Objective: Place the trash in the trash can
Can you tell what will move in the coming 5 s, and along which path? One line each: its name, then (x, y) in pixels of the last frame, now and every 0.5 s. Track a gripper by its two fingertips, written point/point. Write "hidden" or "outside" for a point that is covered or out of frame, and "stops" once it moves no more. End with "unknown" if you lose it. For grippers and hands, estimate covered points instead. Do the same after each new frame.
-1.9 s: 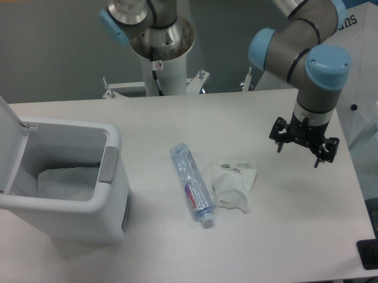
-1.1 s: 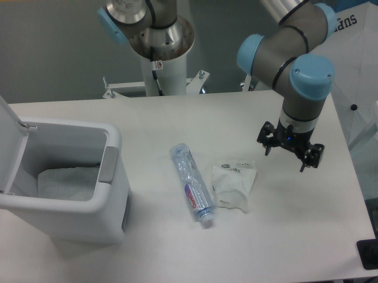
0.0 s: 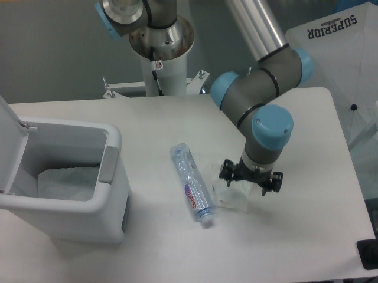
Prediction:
white crumpled plastic wrapper: (233, 184) (233, 184) (233, 183) (232, 181) (234, 181) (239, 185) (221, 189) (183, 183) (133, 165) (81, 150) (52, 149)
gripper: (260, 192)/(228, 184) (262, 200)/(230, 195) (242, 201)/(233, 199) (237, 199)/(237, 199) (242, 198)/(242, 198) (251, 195)/(251, 195) (230, 193)/(230, 193) (200, 179)/(200, 179) (150, 144)/(150, 144) (90, 111)/(90, 111) (44, 115)/(44, 115)

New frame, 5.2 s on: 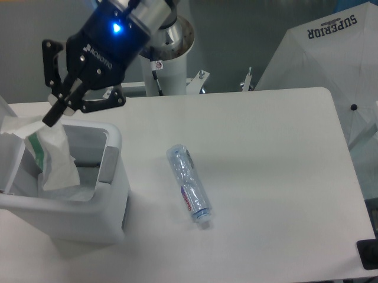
white crumpled plastic wrapper: (45, 151) (82, 180) (83, 184) stops
gripper: (44, 121)/(44, 121) (88, 151)/(39, 115) (178, 166)/(131, 140) (240, 200)/(200, 185) (262, 215)/(225, 213) (251, 219)/(216, 218) (237, 221)/(204, 223) (225, 220)/(193, 222) (217, 217)/(192, 220) (208, 220)/(192, 223) (195, 223)/(195, 223)

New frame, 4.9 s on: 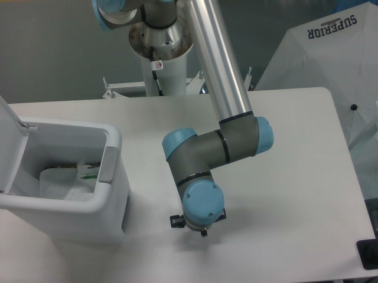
clear plastic water bottle: hidden (195, 196) (196, 217) (186, 229) (139, 209) (89, 178) (53, 167) (73, 182) (96, 168) stops
gripper: (196, 222)/(196, 222) (197, 229)/(197, 229) (205, 259)/(205, 259) (206, 266)/(206, 266) (132, 229)/(132, 229) (72, 178)/(72, 178) (28, 175)/(24, 172) (55, 185)/(24, 159) (104, 192)/(59, 158) (206, 198)/(161, 174) (273, 199)/(231, 184)

